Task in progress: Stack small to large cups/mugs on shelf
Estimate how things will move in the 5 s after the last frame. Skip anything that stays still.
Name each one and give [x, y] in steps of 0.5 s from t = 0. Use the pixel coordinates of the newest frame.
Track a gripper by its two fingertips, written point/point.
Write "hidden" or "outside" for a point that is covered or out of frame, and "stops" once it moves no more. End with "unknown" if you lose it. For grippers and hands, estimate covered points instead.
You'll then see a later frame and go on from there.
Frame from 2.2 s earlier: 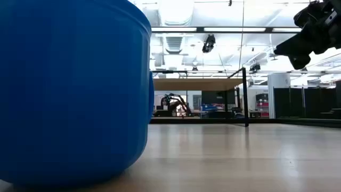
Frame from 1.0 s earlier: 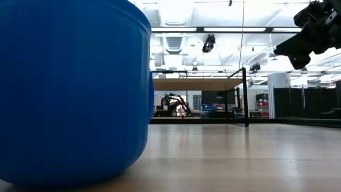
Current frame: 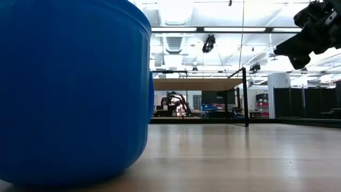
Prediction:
robot's left gripper: [91, 56]/[91, 55] [91, 56]/[91, 55] [91, 56]/[91, 55] [91, 34]/[90, 31] [90, 4]/[89, 1] outside outside outside outside outside outside
robot's right gripper: [276, 50]/[274, 53] [274, 52]/[272, 54] [267, 40]/[267, 44] [263, 27]/[263, 31] [255, 14]/[255, 18] outside outside [254, 7]/[255, 12] [256, 11]/[256, 17] [305, 12]/[306, 21] [340, 27]/[336, 36]

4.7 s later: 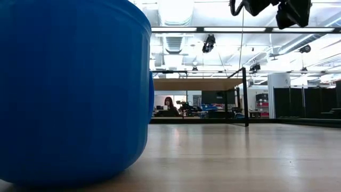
light blue cup: hidden hidden hidden [339, 90] [277, 66] [217, 41] [213, 38] [208, 56] stops
robot's left gripper: outside outside outside outside outside outside outside [161, 20]/[162, 18] [185, 43]/[187, 42] [192, 51]/[193, 50] [195, 52]/[196, 51]
robot's right gripper: [305, 17]/[305, 26] outside outside outside [291, 59]/[291, 59] [227, 36]/[227, 36] [221, 34]/[221, 34] [215, 50]/[215, 50] stops

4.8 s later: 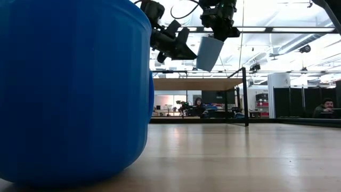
light blue cup: [209, 54] [211, 57] [212, 59] [212, 62] [212, 64] stops
robot's left gripper: [194, 54]/[195, 53] [197, 57]/[198, 56] [198, 61]/[199, 60] [199, 60]/[200, 59] [197, 60]/[199, 59] [198, 57]/[199, 56] [196, 56]/[198, 55] [171, 37]/[172, 36] outside outside outside
robot's right gripper: [216, 49]/[216, 49] [218, 52]/[218, 52] [214, 55]/[214, 55] [210, 55]/[211, 56] [210, 56]/[212, 57] [212, 56]/[214, 56] [214, 45]/[216, 46] [212, 23]/[214, 26] [208, 0]/[209, 5] outside [182, 2]/[183, 10]

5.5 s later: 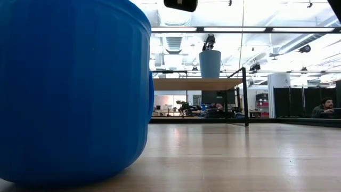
dark blue mug: [70, 90] [70, 90] [70, 90] [70, 90] [70, 90] [70, 90] [69, 90] [72, 88] [83, 82] [93, 77] [119, 44]
robot's right gripper: outside outside outside/[129, 10] [114, 13]/[120, 33] [111, 26]/[117, 45] [116, 44]/[122, 60] [111, 44]/[116, 58] [101, 36]/[106, 51] [114, 61]/[118, 74] [114, 68]/[116, 71] [104, 34]/[104, 34]

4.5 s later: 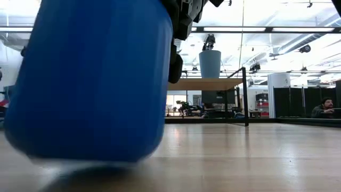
dark blue mug: [93, 77] [119, 44] [145, 12] [163, 35] [173, 51] [180, 61] [181, 63] [181, 65] stops
robot's left gripper: outside outside outside outside outside [155, 4]/[156, 2] [168, 3]/[169, 1] stops
robot's right gripper: [114, 68]/[116, 71] [104, 34]/[104, 34] [146, 9]/[146, 9] [164, 33]/[164, 33] [174, 48]/[174, 48] [183, 56]/[183, 56] [183, 56]/[183, 56] [179, 62]/[179, 62] [177, 61]/[177, 62] [176, 61]/[176, 61] [177, 55]/[178, 56]

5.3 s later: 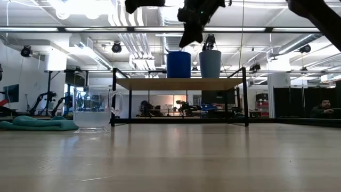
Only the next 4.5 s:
robot's left gripper: outside [138, 13]/[138, 11] [115, 35]/[114, 32] [104, 59]/[102, 57] [109, 79]/[106, 78] [110, 78]/[108, 76] [109, 74]/[107, 72] [110, 78]/[108, 76] [113, 83]/[110, 81] [112, 89]/[110, 87]
robot's right gripper: [180, 46]/[180, 47] [187, 5]/[187, 7] outside outside outside stops

